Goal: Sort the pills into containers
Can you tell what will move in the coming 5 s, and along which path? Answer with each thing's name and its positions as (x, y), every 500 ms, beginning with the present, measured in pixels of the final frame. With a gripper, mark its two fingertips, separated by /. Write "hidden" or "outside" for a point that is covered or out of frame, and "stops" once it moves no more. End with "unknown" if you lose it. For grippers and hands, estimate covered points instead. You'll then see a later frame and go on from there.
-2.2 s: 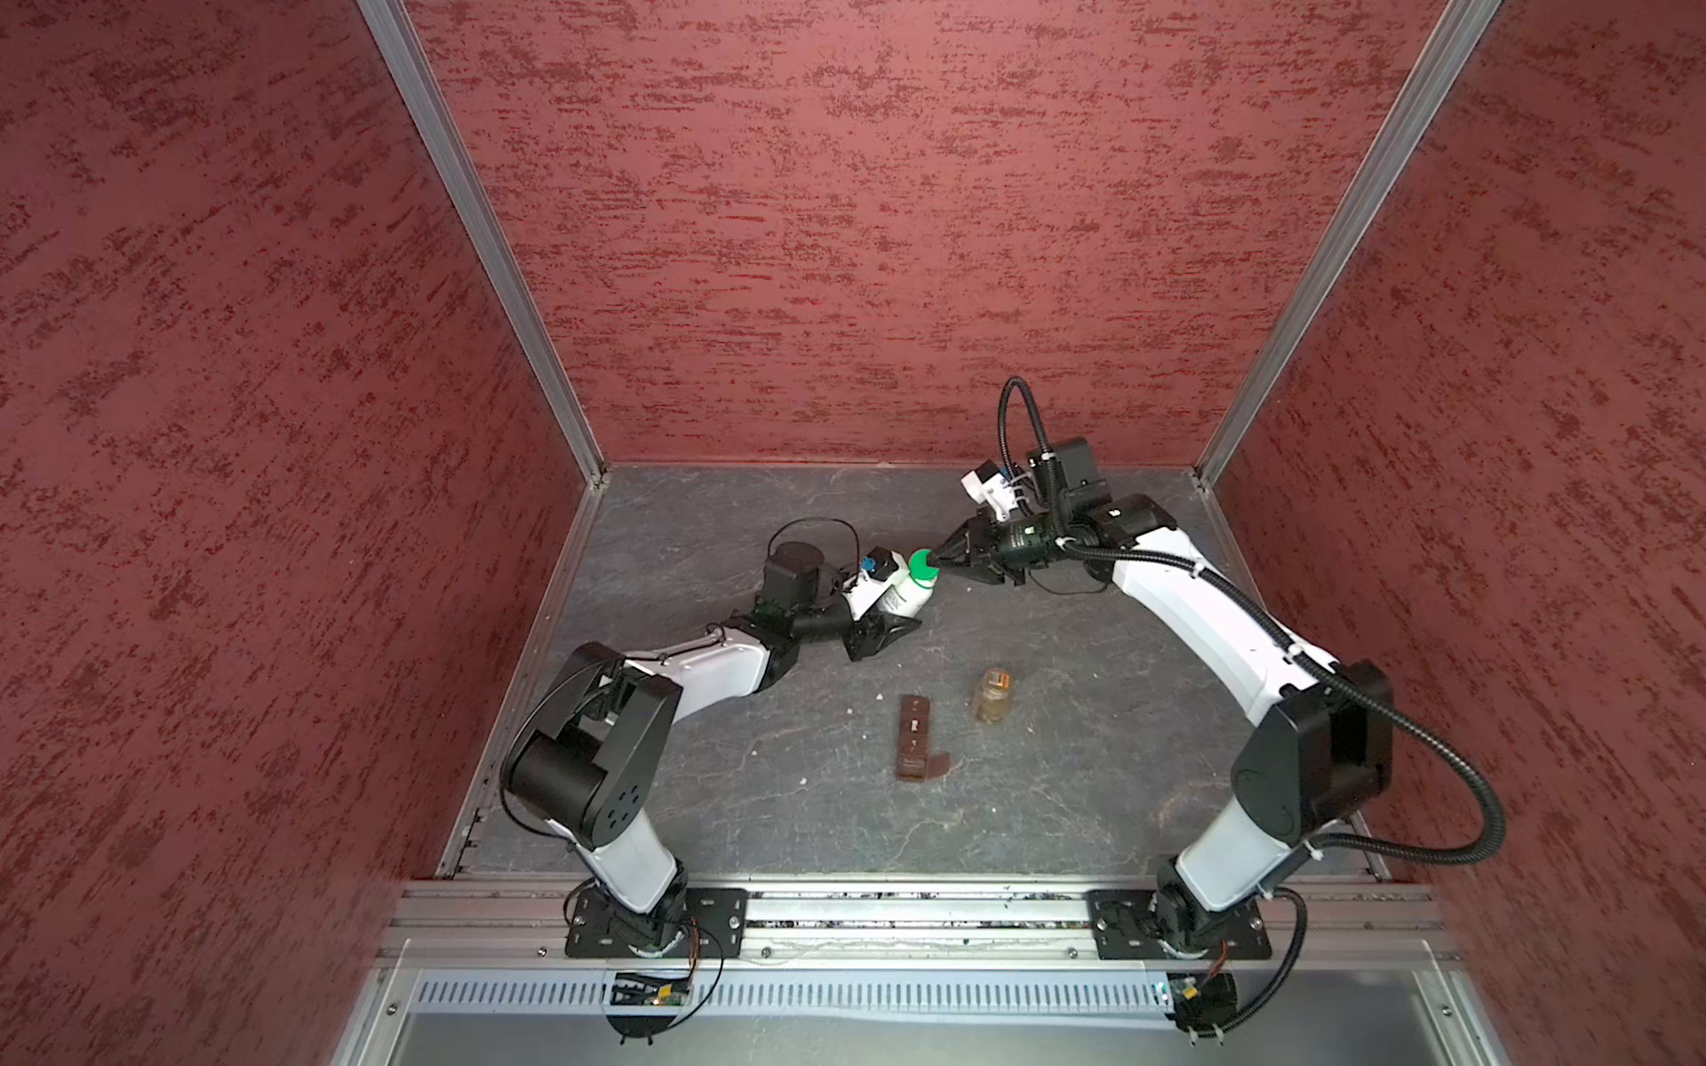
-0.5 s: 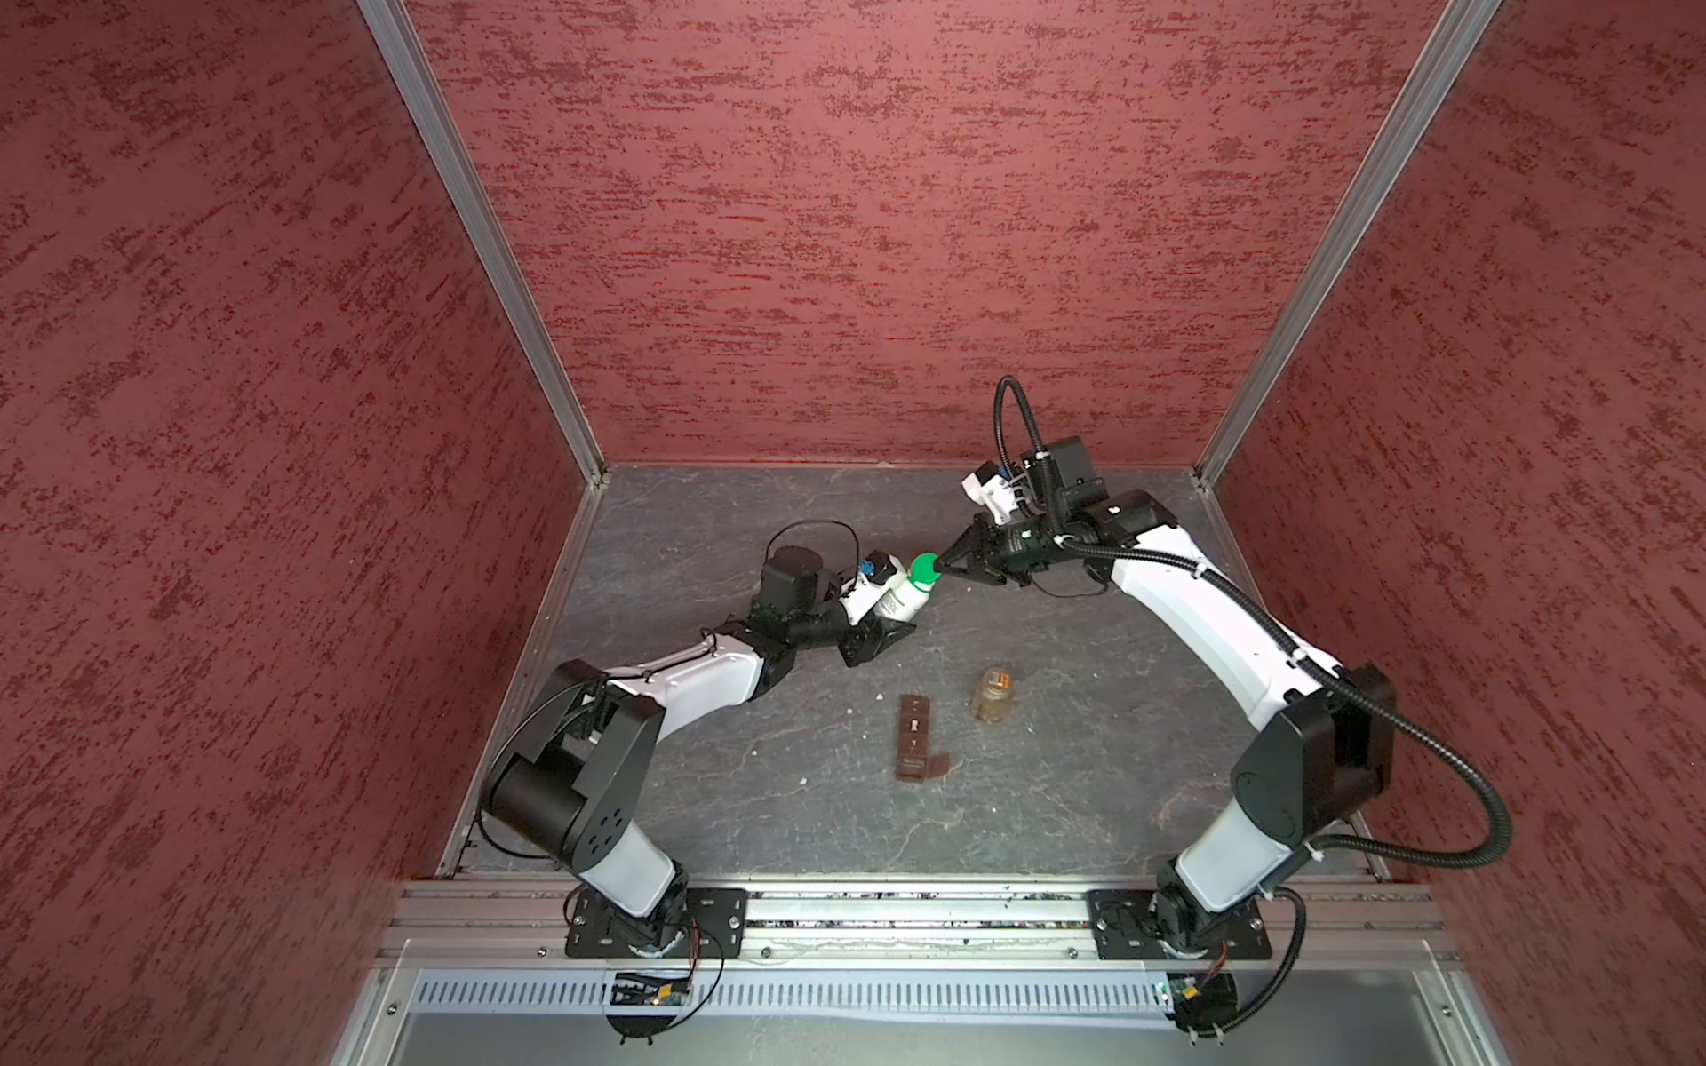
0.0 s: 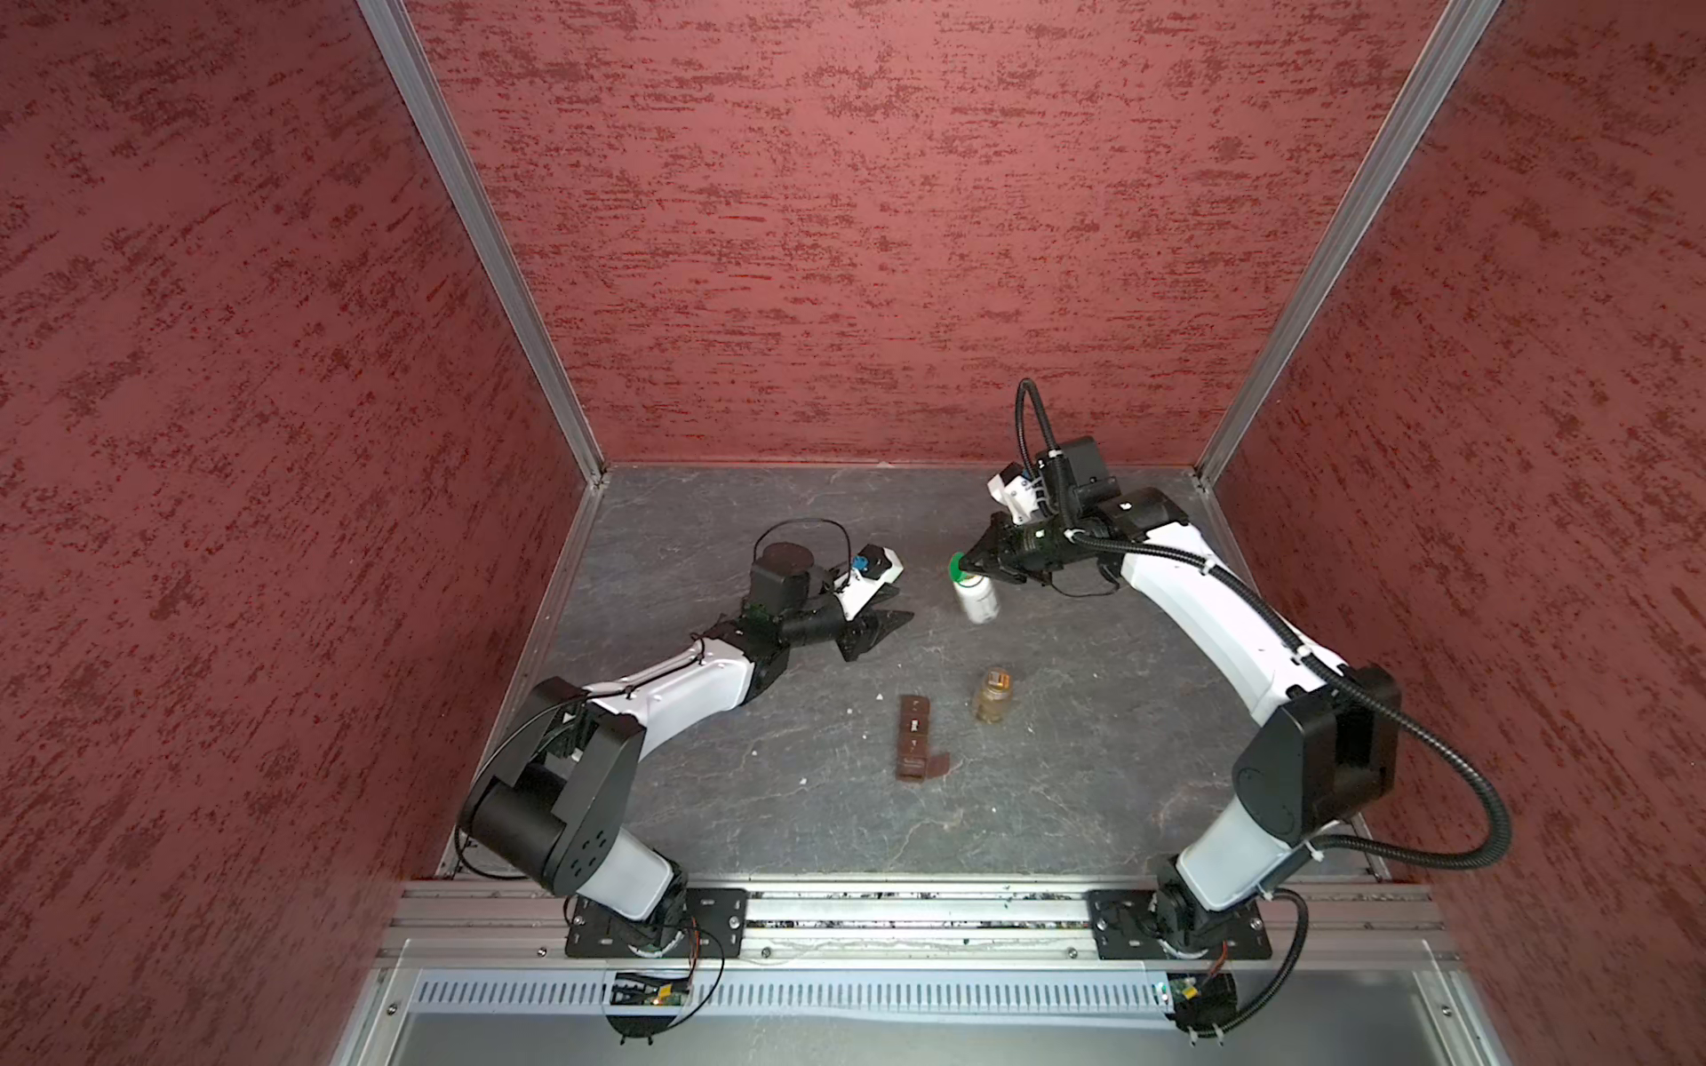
white pill bottle with green cap: (976, 592) (976, 605) (953, 600) (943, 583) (939, 572) (938, 566) (936, 572) (934, 596) (938, 656) (927, 700) (914, 724)
robot's left gripper: (899, 592)/(911, 615) (896, 585)/(919, 628) (914, 579)/(935, 625) (937, 574)/(953, 619) (941, 577)/(955, 615) (943, 574)/(954, 606) (939, 578)/(948, 603) (926, 603)/(939, 629) (921, 671)/(935, 699) (905, 713)/(924, 742) (890, 743)/(911, 770)
robot's right gripper: (961, 565)/(963, 565) (959, 568)/(961, 569) (949, 560)/(950, 561) (941, 544)/(942, 545) (939, 531)/(940, 532) (937, 526)/(938, 527) (941, 531)/(942, 532) (945, 555)/(953, 562) (947, 584)/(958, 592) (957, 643)/(971, 655) (943, 662)/(958, 677)

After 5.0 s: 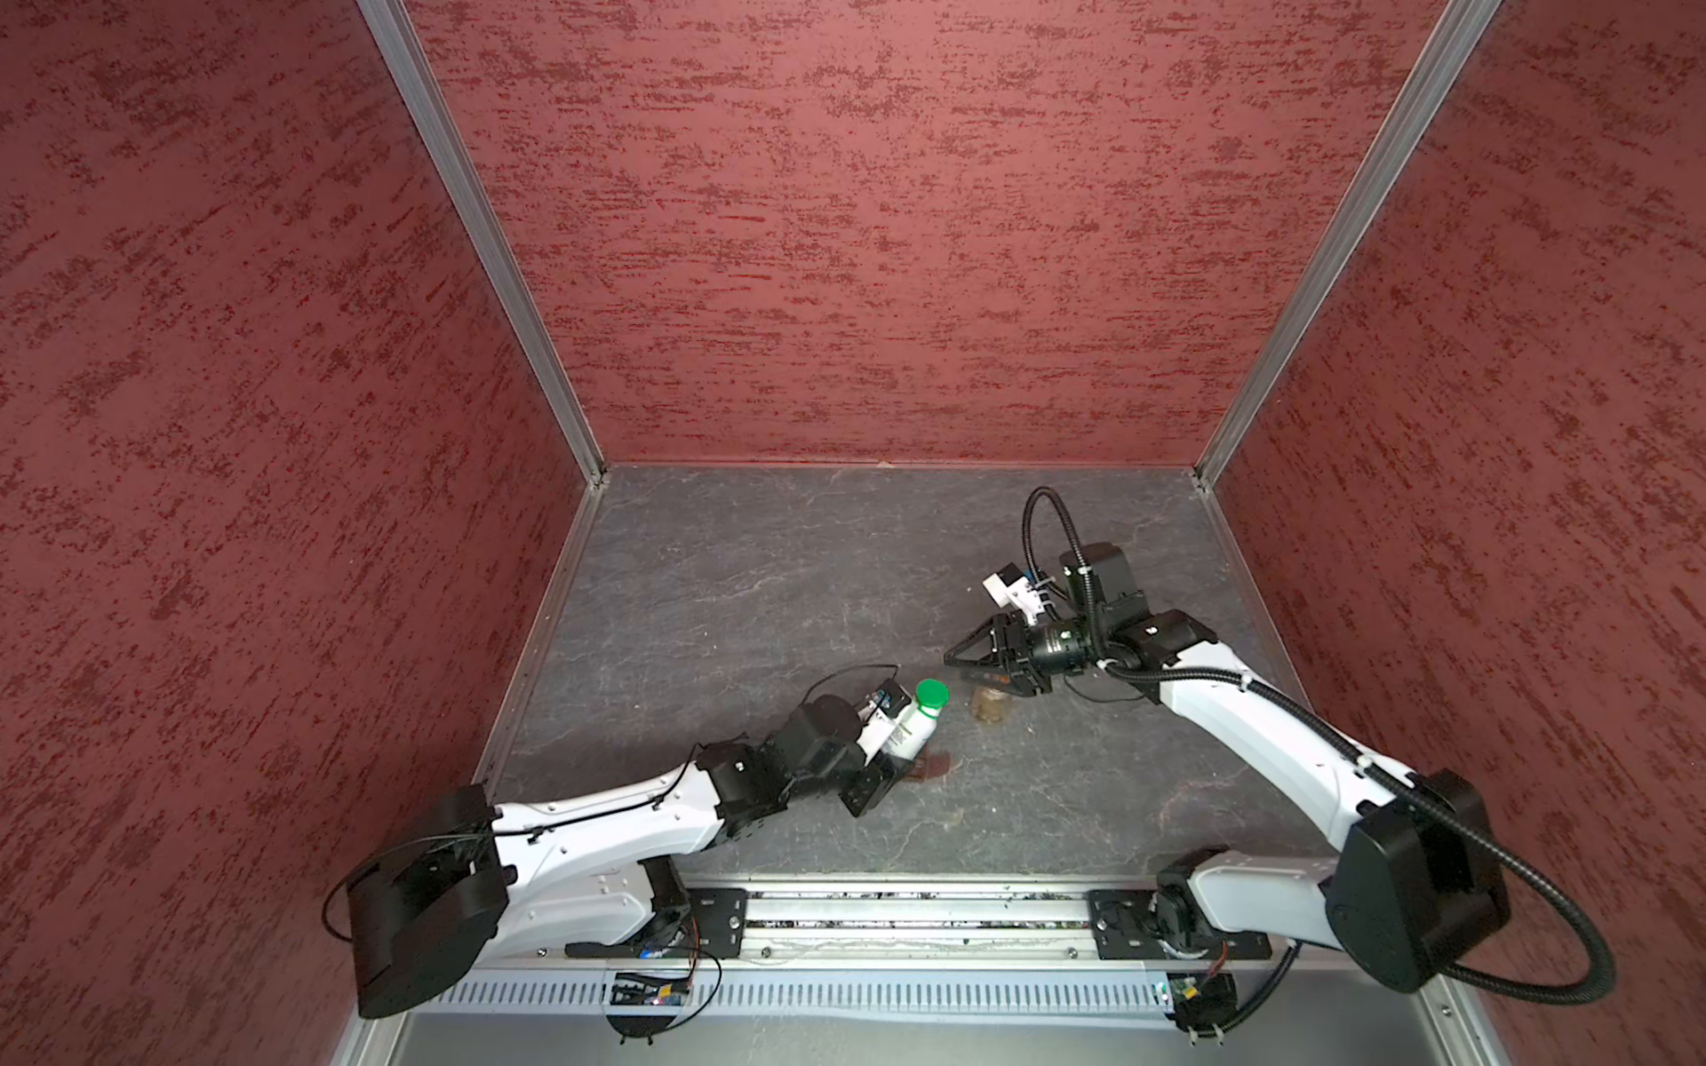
white pill bottle with green cap: (914, 722) (908, 744) (906, 749) (900, 762) (896, 763) (900, 762) (903, 760) (901, 767) stops
robot's left gripper: (889, 739)/(910, 766) (882, 767)/(905, 794) (881, 773)/(904, 799) (872, 793)/(896, 816) (866, 792)/(890, 814) (869, 792)/(894, 813) (873, 798)/(898, 819) (874, 797)/(899, 815) (872, 808)/(898, 826) stops
robot's right gripper: (944, 661)/(959, 676) (927, 705)/(945, 721) (913, 699)/(926, 713) (913, 702)/(919, 709) (914, 712)/(930, 725) (910, 716)/(925, 730) (905, 703)/(914, 714) (910, 716)/(915, 721) (914, 725)/(917, 728) stops

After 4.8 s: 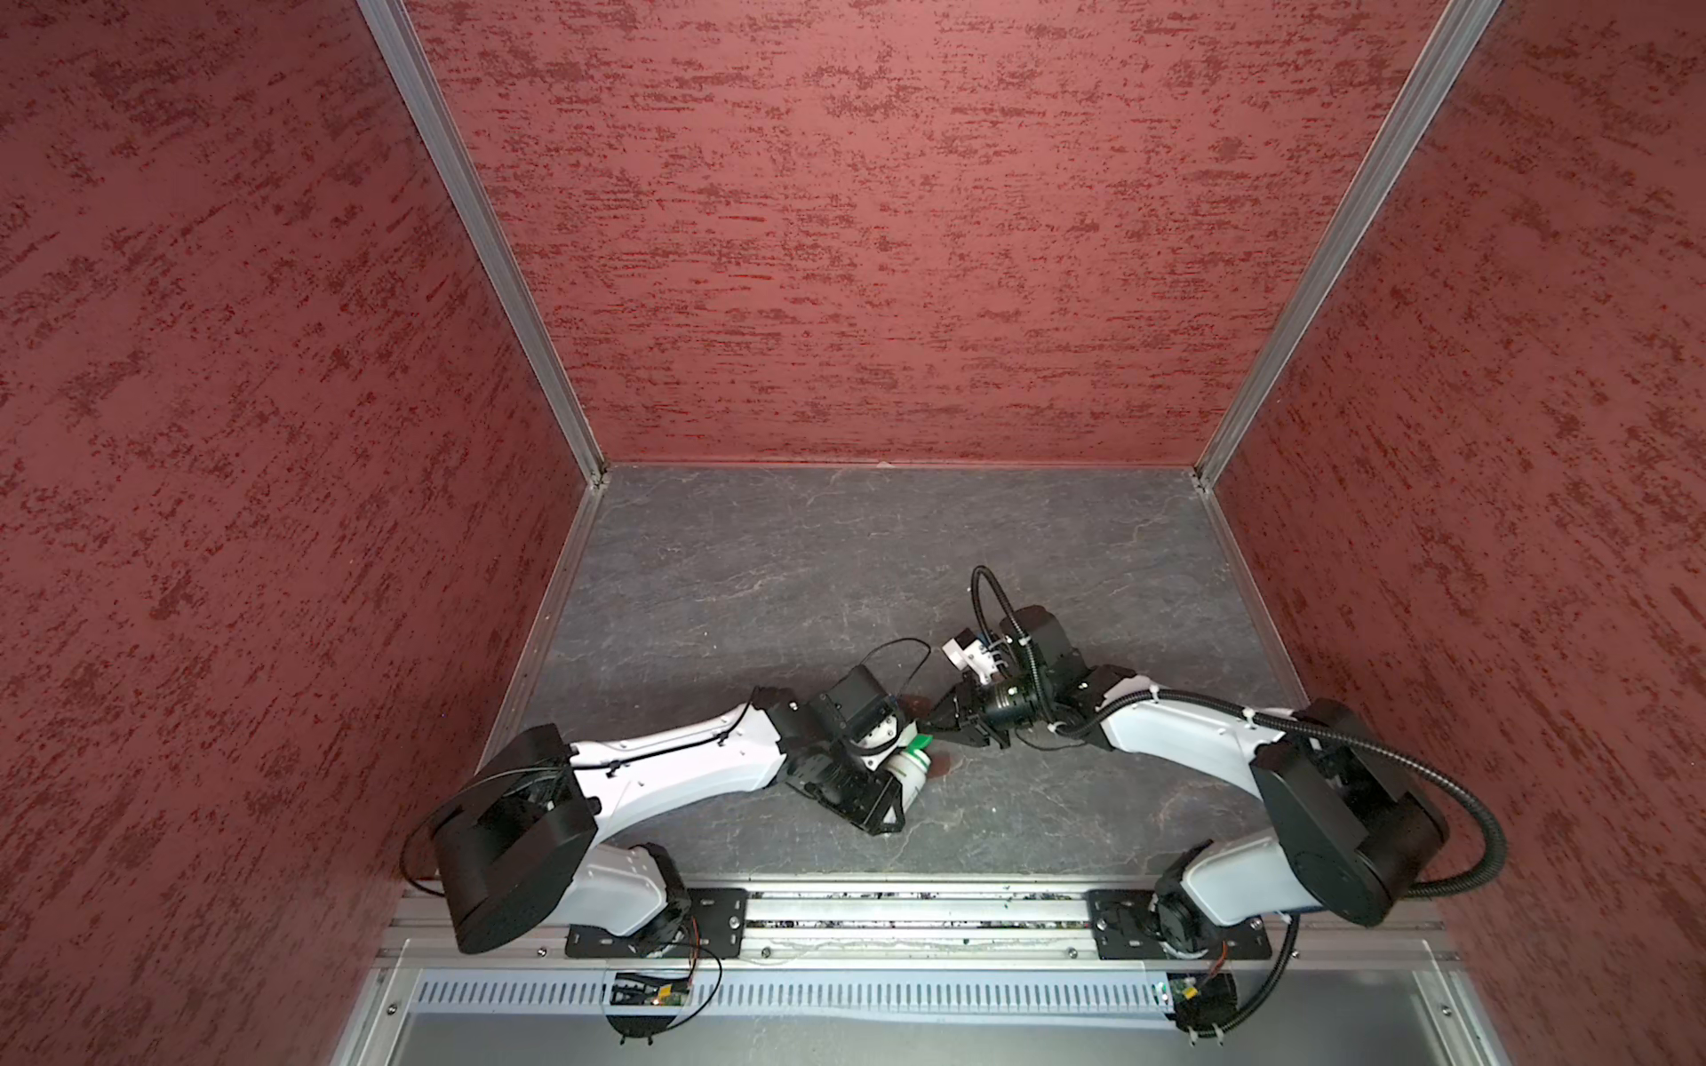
white pill bottle with green cap: (904, 776) (900, 779) (895, 785) (890, 789) (888, 789) (889, 788) (890, 785) (891, 780) (896, 770) (898, 748) (898, 739)
robot's left gripper: (873, 811)/(899, 827) (871, 810)/(897, 825) (868, 809)/(895, 822) (866, 815)/(893, 828) (865, 815)/(893, 825) (865, 813)/(894, 822) (865, 811)/(894, 820) (863, 802)/(891, 813) (862, 794)/(888, 812) (863, 768)/(887, 790) (862, 747)/(881, 775)

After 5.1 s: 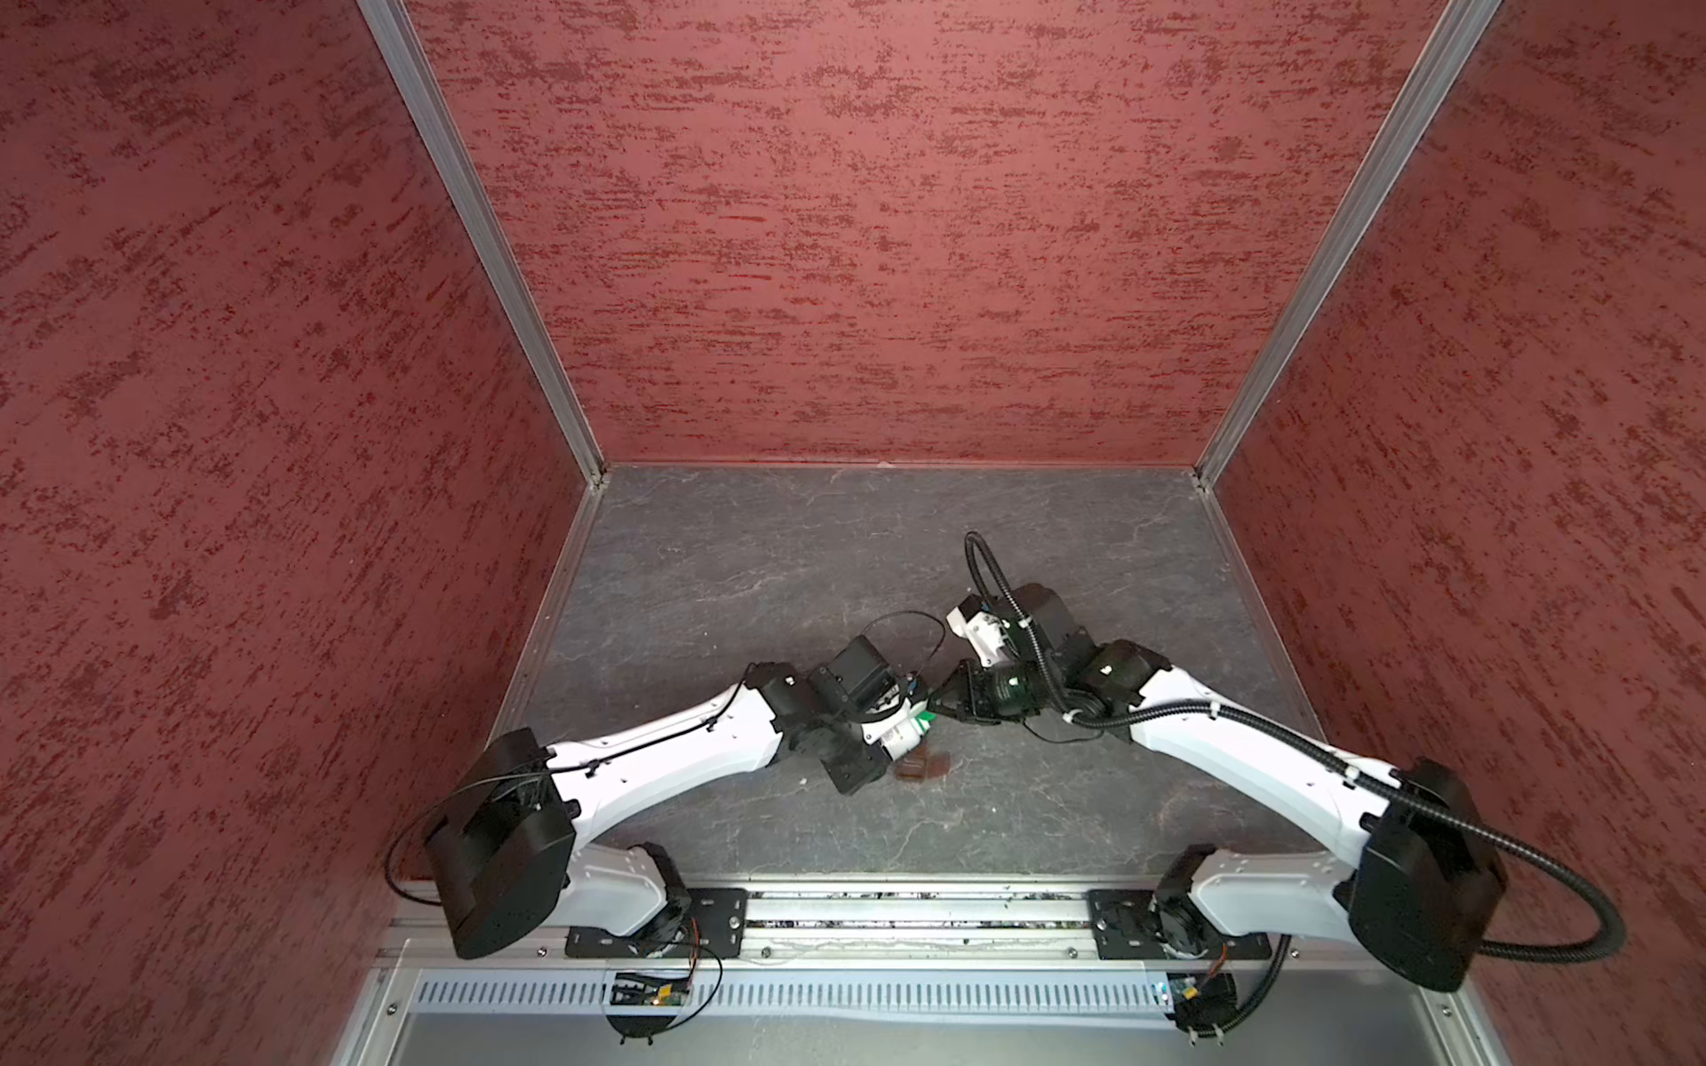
robot's left gripper: (861, 743)/(879, 772) (848, 739)/(861, 771) (843, 754)/(854, 786) (848, 757)/(860, 789) (849, 764)/(860, 796) (844, 769)/(855, 801) (839, 766)/(850, 797) (846, 751)/(857, 783) (846, 753)/(859, 785) (842, 761)/(854, 794) (841, 767)/(853, 799)
robot's right gripper: (926, 708)/(930, 708) (924, 718)/(927, 718) (921, 734)/(927, 735) (925, 739)/(932, 741) (927, 734)/(935, 737) (928, 735)/(932, 737) (924, 738)/(935, 743) (916, 738)/(930, 746) (908, 733)/(923, 742) stops

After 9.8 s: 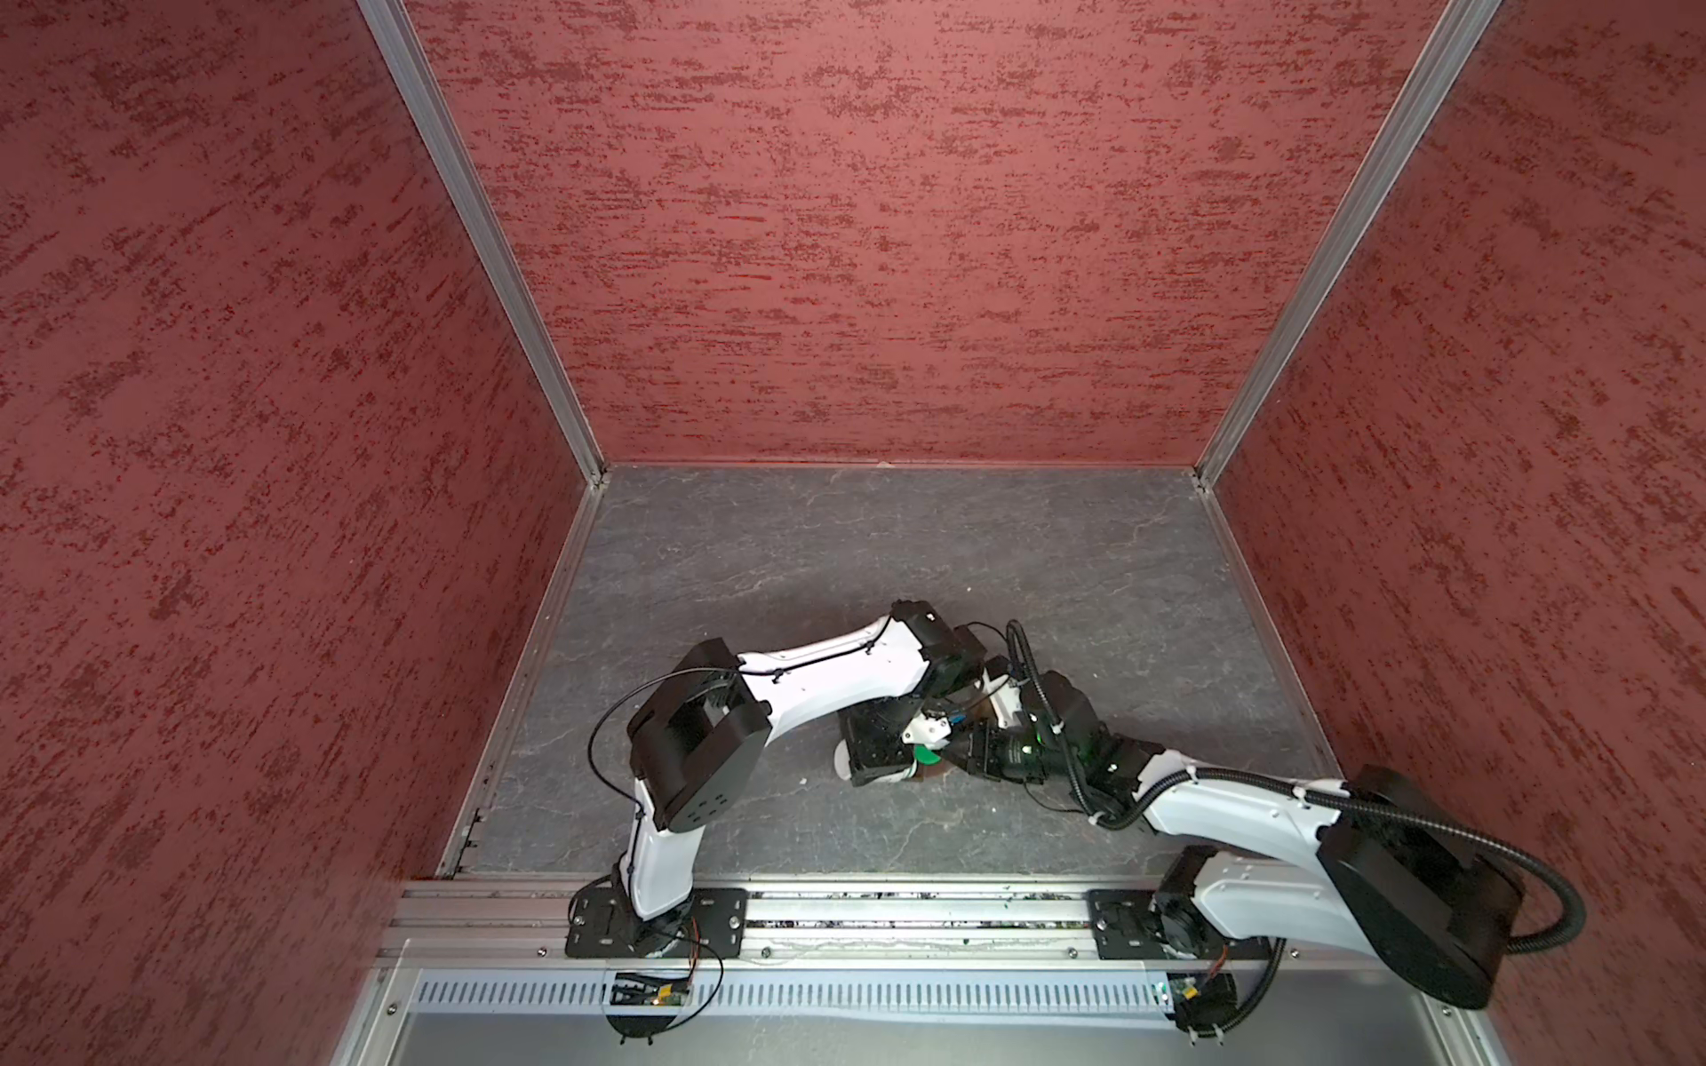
white pill bottle with green cap: (885, 760) (887, 760) (888, 760) (888, 760) (891, 762) (896, 762) (898, 762) (899, 762) (900, 760) (899, 738) (909, 673)
robot's left gripper: (851, 749)/(858, 782) (854, 746)/(862, 779) (854, 745)/(862, 779) (856, 747)/(863, 780) (857, 750)/(865, 784) (857, 754)/(866, 787) (855, 756)/(864, 790) (854, 758)/(863, 792) (852, 757)/(862, 791) (853, 743)/(866, 776) (867, 683)/(885, 712)
robot's right gripper: (931, 750)/(935, 751) (931, 749)/(935, 750) (931, 749)/(935, 750) (933, 748)/(937, 749) (936, 750)/(940, 751) (938, 754)/(944, 755) (936, 750)/(945, 752) (936, 747)/(949, 750) (936, 733)/(952, 735) (946, 711)/(965, 713) (971, 655)/(993, 660)

